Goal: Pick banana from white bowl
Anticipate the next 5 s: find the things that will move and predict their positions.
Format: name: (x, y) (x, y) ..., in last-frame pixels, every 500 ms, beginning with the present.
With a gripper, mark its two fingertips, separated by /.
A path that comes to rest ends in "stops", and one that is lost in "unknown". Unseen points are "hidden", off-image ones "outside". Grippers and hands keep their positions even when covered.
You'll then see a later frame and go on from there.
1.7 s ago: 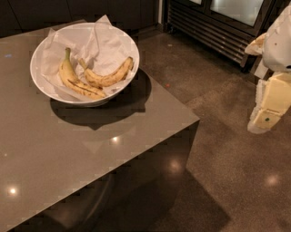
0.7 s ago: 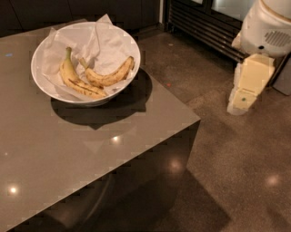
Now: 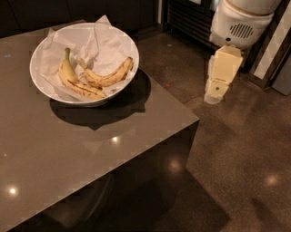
robot gripper with yellow fingers: (211, 101)/(212, 39) (198, 89)/(200, 29) (184, 77)/(186, 20) (168, 69)/(170, 14) (151, 69)/(152, 15) (134, 68)/(134, 17) (124, 67)/(124, 19) (118, 66)/(119, 19) (111, 66)/(111, 23) (104, 70)/(104, 29) (100, 74)/(101, 36)

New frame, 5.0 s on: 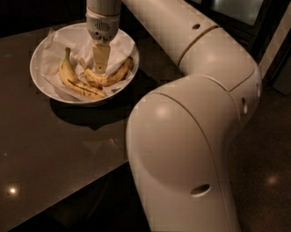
robot gripper with yellow fingers: (100, 74)/(101, 36) (101, 81)/(103, 45) (101, 88)/(105, 53) (103, 88)/(106, 57) (105, 85)/(107, 65) (107, 83)/(109, 71) (108, 83)/(109, 71) (109, 83)/(110, 70) (107, 86)/(109, 64) (105, 89)/(108, 58) (105, 90)/(108, 55)

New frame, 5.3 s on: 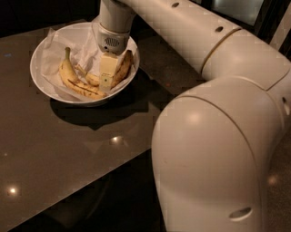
brown-spotted banana: (108, 77) (108, 76) (108, 76) (108, 76) (108, 76) (108, 76) (108, 77) (107, 77) (107, 77) (105, 74) (104, 71)
robot gripper with yellow fingers: (105, 90)/(109, 53) (105, 88)/(109, 55) (105, 87)/(110, 59) (104, 87)/(109, 58) (104, 87)/(107, 60) (101, 88)/(105, 65) (100, 89)/(103, 69) (101, 88)/(103, 74) (101, 88)/(103, 75) (98, 85)/(100, 72) (96, 81)/(99, 68)

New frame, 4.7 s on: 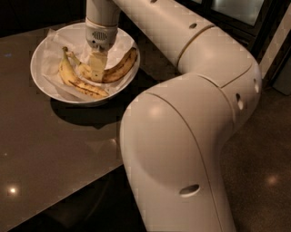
brown-spotted banana: (105, 71) (104, 71) (103, 69) (101, 68) (99, 66) (100, 68) (100, 70) (99, 72) (99, 79) (99, 86) (103, 89)
robot gripper with yellow fingers: (96, 82)/(99, 68) (96, 81)/(99, 68) (94, 79)/(97, 65) (91, 75)/(95, 62) (89, 72)/(92, 58) (89, 72)/(93, 59) (87, 73)/(91, 60) (85, 75)/(89, 61) (89, 87)/(92, 72) (93, 99)/(95, 83) (93, 97)/(97, 82)

